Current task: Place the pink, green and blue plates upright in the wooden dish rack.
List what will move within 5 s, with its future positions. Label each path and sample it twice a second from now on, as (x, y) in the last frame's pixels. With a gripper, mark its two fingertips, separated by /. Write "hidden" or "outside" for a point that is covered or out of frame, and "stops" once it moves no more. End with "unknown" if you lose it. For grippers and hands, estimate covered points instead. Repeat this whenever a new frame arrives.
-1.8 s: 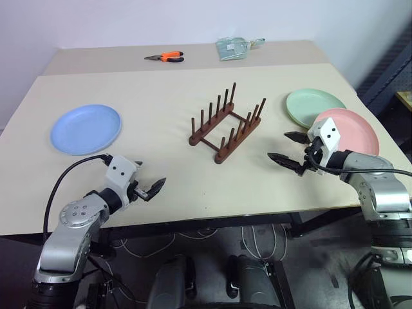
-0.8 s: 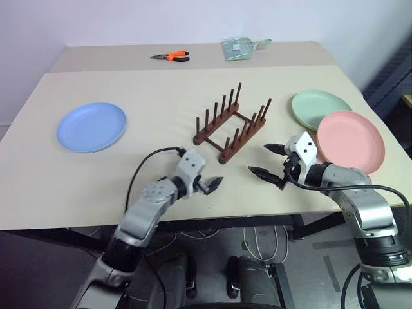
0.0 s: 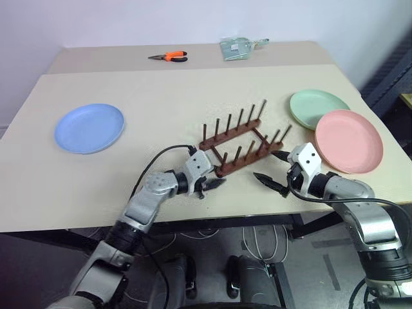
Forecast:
wooden dish rack: (242, 141) (242, 136) (243, 130) (244, 124) (245, 123) (245, 123) (249, 123) (250, 123) (250, 123) (245, 122) (245, 122)
pink plate: (349, 141) (343, 139) (344, 139) (345, 139) (345, 139) (352, 122) (307, 70) (290, 75) (290, 96) (281, 97) (282, 98)
green plate: (321, 111) (315, 109) (316, 110) (317, 110) (317, 110) (316, 110) (322, 113) (324, 113) (324, 113) (315, 109) (335, 104)
left gripper: (216, 166)/(227, 180) (191, 156)/(200, 167) (192, 153)/(201, 161) (193, 150)/(202, 156) (206, 157)/(213, 163) (215, 161)/(221, 166) (219, 161)/(225, 168) (217, 161)/(223, 167) stops
right gripper: (270, 152)/(253, 173) (288, 158)/(272, 175) (298, 148)/(280, 165) (308, 138)/(289, 154) (325, 147)/(314, 158) (337, 139)/(329, 143) (306, 76)/(301, 78) (295, 70)/(291, 72) (351, 62)/(347, 65) (318, 123)/(308, 131) (319, 122)/(315, 127)

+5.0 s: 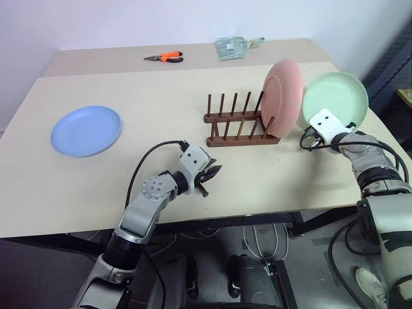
pink plate: (282, 98) (281, 97) (282, 98) (283, 98) (283, 98) (283, 98) (284, 98) (287, 99) (291, 100) stops
green plate: (335, 104) (390, 27) (309, 57) (260, 73) (257, 76) (254, 86) (254, 96) (257, 99) stops
blue plate: (86, 131) (84, 132) (86, 131) (86, 130) (86, 130) (86, 130) (86, 130) (83, 128) (79, 128) (77, 131) (89, 121)
left gripper: (216, 160)/(222, 165) (214, 161)/(220, 167) (216, 160)/(223, 166) (217, 159)/(223, 164) (216, 158)/(222, 164) (194, 154)/(203, 159) (85, 135)/(106, 132) (72, 135)/(86, 134) (77, 138)/(84, 139) (66, 150)/(76, 141) (79, 139)/(82, 142)
right gripper: (319, 122)/(315, 127) (368, 44)/(362, 48) (305, 52)/(301, 55) (268, 55)/(264, 57) (267, 54)/(263, 56) (270, 55)/(261, 62) (279, 30)/(250, 61) (253, 62)/(228, 98) (226, 100)/(209, 135) (226, 101)/(209, 136) (227, 104)/(209, 137)

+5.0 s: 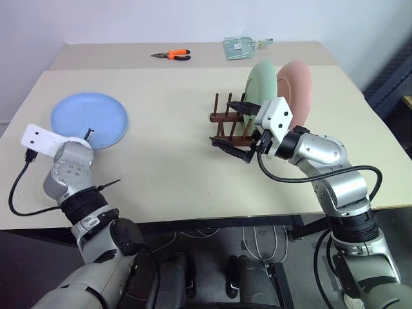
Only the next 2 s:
wooden dish rack: (250, 122) (248, 122) (245, 122) (243, 122) (241, 121)
pink plate: (291, 100) (287, 99) (284, 98) (282, 97) (279, 96)
green plate: (260, 99) (257, 99) (254, 98) (252, 98) (249, 97)
blue plate: (89, 121) (136, 95) (182, 68) (196, 72) (212, 70)
left gripper: (79, 139)/(82, 142) (111, 111)/(116, 114) (144, 84)/(149, 86) (151, 109)/(162, 114) (155, 145)/(171, 152)
right gripper: (227, 104)/(209, 137) (207, 108)/(201, 128) (188, 113)/(192, 120) (198, 97)/(199, 101) (212, 76)/(208, 79)

